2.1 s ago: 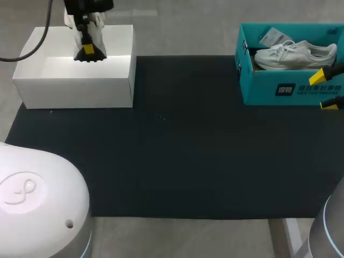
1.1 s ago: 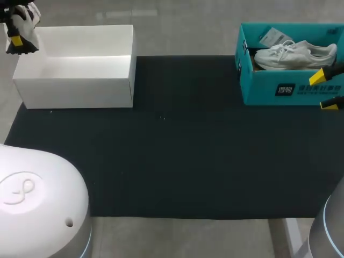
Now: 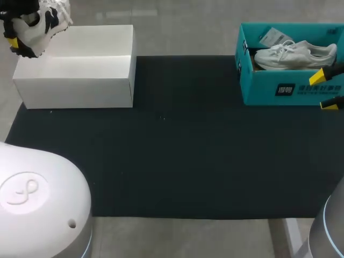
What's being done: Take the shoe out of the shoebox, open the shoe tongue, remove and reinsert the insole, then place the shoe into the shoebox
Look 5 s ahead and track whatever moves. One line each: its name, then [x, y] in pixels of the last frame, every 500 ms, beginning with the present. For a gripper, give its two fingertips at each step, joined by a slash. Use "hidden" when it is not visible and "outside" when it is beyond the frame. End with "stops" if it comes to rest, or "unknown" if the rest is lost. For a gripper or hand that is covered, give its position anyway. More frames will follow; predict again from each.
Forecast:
white sneaker with black logo: [40, 25] [46, 28] [51, 37] [57, 46] [64, 43] [71, 46] [74, 60] [75, 73] [76, 82] [77, 85] [77, 85]
robot's left gripper: [19, 44]/[17, 46] [6, 44]/[2, 45] [6, 44]/[1, 44] [10, 42]/[6, 41] [17, 40]/[13, 39] [29, 39]/[25, 38] [33, 60]/[29, 59] [34, 74]/[30, 73] [35, 83]/[31, 83] [42, 84]/[27, 82] [46, 65]/[19, 65]

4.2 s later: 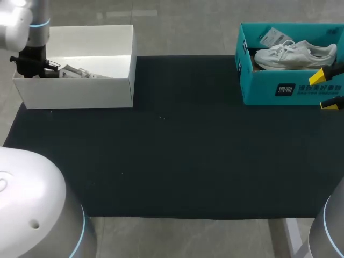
robot's left gripper: [37, 86]/[33, 86] [45, 77]/[23, 75] [48, 54]/[21, 56] [51, 39]/[22, 43] [52, 37]/[23, 40] stops
robot's right gripper: [310, 84]/[320, 105] [310, 84]/[320, 105] [311, 83]/[321, 104] [343, 61]/outside [338, 40]/outside [337, 37]/outside outside [338, 22]/outside [338, 22]/outside [332, 27]/outside [328, 33]/outside

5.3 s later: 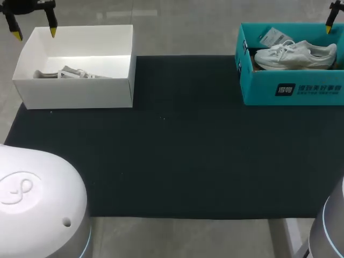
plain white sneaker: [296, 58] [296, 58] [296, 58] [296, 58] [296, 58] [295, 57] [295, 56] [298, 50] [303, 36] [304, 25] [306, 14]
robot's right gripper: [328, 33]/outside [327, 39]/outside [322, 45]/outside [318, 51]/[341, 55] [315, 55]/[338, 59] [318, 59]/[339, 62] [328, 61]/[334, 61] [332, 58]/[335, 58] outside outside outside

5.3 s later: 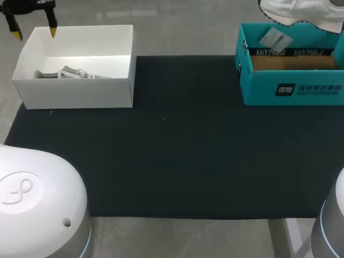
plain white sneaker: [306, 8] [303, 12] [290, 23] [271, 40] [251, 57] [229, 82] [210, 110] [203, 130] [199, 145] [196, 152] [196, 152]
robot's right gripper: outside outside [338, 22]/[341, 23] [322, 36]/[326, 37] [302, 55]/[305, 56] [281, 84]/[285, 84] [262, 108]/[266, 108] [255, 131]/[259, 132] [249, 147]/[252, 147] [242, 153]/[246, 153] [229, 145]/[248, 148]

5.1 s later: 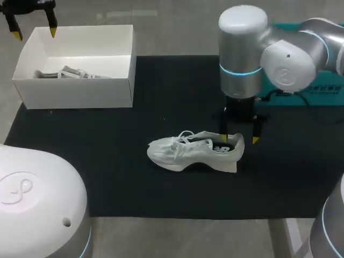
robot's right gripper: [228, 142]/[250, 144] [231, 131]/[257, 126] [231, 138]/[251, 121] [229, 130]/[247, 112] [245, 124]/[260, 108] [243, 126]/[253, 108] [255, 130]/[254, 109] [266, 140]/[257, 118] [259, 153]/[253, 131] [249, 158]/[246, 136] [239, 165]/[239, 142]

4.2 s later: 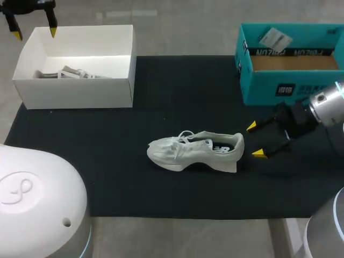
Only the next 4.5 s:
robot's left gripper: [52, 37]/[23, 40] [52, 37]/[23, 40] [52, 37]/[23, 40] [52, 37]/[23, 40] [52, 37]/[23, 40] [52, 37]/[23, 40] [52, 37]/[23, 40] [52, 37]/[23, 40] [68, 40]/[41, 50] [72, 36]/[53, 53]
robot's right gripper: [255, 156]/[249, 134] [244, 161]/[243, 138] [235, 169]/[235, 146] [230, 166]/[230, 143] [228, 164]/[226, 142] [225, 164]/[223, 145] stops

